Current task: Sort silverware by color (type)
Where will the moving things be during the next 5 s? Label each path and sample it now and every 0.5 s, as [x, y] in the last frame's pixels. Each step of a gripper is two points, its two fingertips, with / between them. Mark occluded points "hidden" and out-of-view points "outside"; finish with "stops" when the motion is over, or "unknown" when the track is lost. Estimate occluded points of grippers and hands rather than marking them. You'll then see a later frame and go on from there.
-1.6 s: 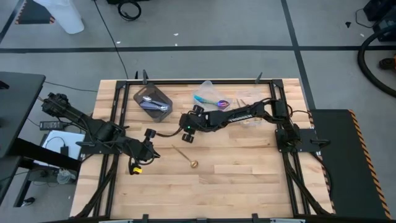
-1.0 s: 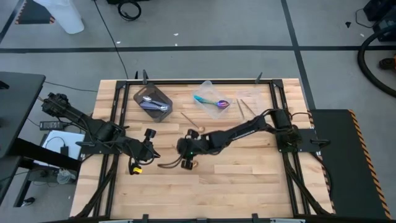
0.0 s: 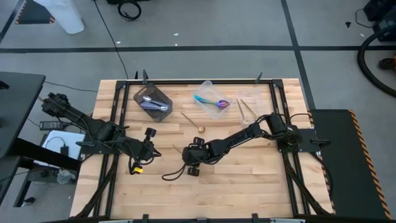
gold spoon: [187, 159] [189, 152] [190, 146] [191, 141] hidden [223, 106] hidden hidden hidden [254, 113] [255, 115]
robot's left gripper: [161, 155]/[161, 155] [168, 148]/[168, 148] [168, 148]/[168, 148] [168, 148]/[168, 148] [167, 148]/[167, 148] stops
robot's right gripper: [189, 161]/[190, 156] [189, 156]/[189, 156] [189, 147]/[189, 147] [192, 138]/[192, 138] [209, 115]/[209, 115] [228, 106]/[229, 106] [246, 103]/[246, 102] [255, 103]/[255, 103] [254, 108]/[255, 108] [252, 111]/[254, 109] [246, 108]/[249, 105]

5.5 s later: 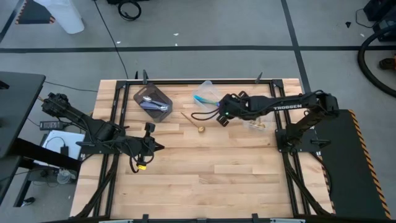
gold spoon: [195, 124] [195, 124] [195, 124] [195, 123] [195, 121] [195, 120] [202, 114] [213, 106] [224, 100] [235, 101] [247, 102]
robot's right gripper: [225, 107]/[229, 104] [207, 116]/[211, 110] [194, 126]/[198, 120] [194, 127]/[197, 122] [195, 127]/[195, 127] [196, 125]/[196, 125] [198, 116]/[199, 115] [210, 105]/[211, 104] [222, 98]/[222, 98] [240, 96]/[240, 96] [248, 102]/[249, 102]

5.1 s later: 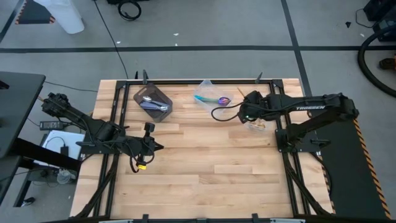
gold spoon: [257, 116] [257, 116] [257, 116] [256, 116] [252, 113] [249, 111] stops
gold spoon: [249, 102] hidden hidden hidden hidden [251, 108] hidden [251, 108] [249, 110] stops
clear container with gold spoons: [258, 112] [258, 112] [258, 112] [257, 111] [255, 110] [252, 108] stops
robot's right gripper: [250, 104]/[250, 104] [259, 111]/[259, 111] [262, 112]/[263, 112] [257, 109]/[257, 109] [252, 108]/[253, 108] [251, 109]/[251, 109] [254, 110]/[255, 109] [253, 108]/[254, 108] [251, 112]/[252, 112] [245, 112]/[248, 110] [243, 108]/[245, 106]

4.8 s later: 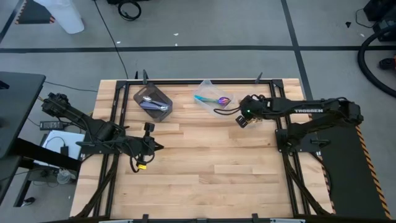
robot's left gripper: [164, 147]/[163, 147] [164, 147]/[163, 147] [164, 147]/[164, 147] [164, 147]/[164, 147] [163, 147]/[163, 147] [163, 147]/[163, 147] [163, 147]/[163, 147] [166, 146]/[166, 147] [154, 129]/[154, 130] [144, 115]/[144, 115] [145, 114]/[145, 115]
robot's right gripper: [242, 111]/[244, 109] [247, 106]/[249, 104] [250, 109]/[251, 107] [244, 113]/[245, 111] [244, 115]/[244, 113] [246, 116]/[246, 113] stops

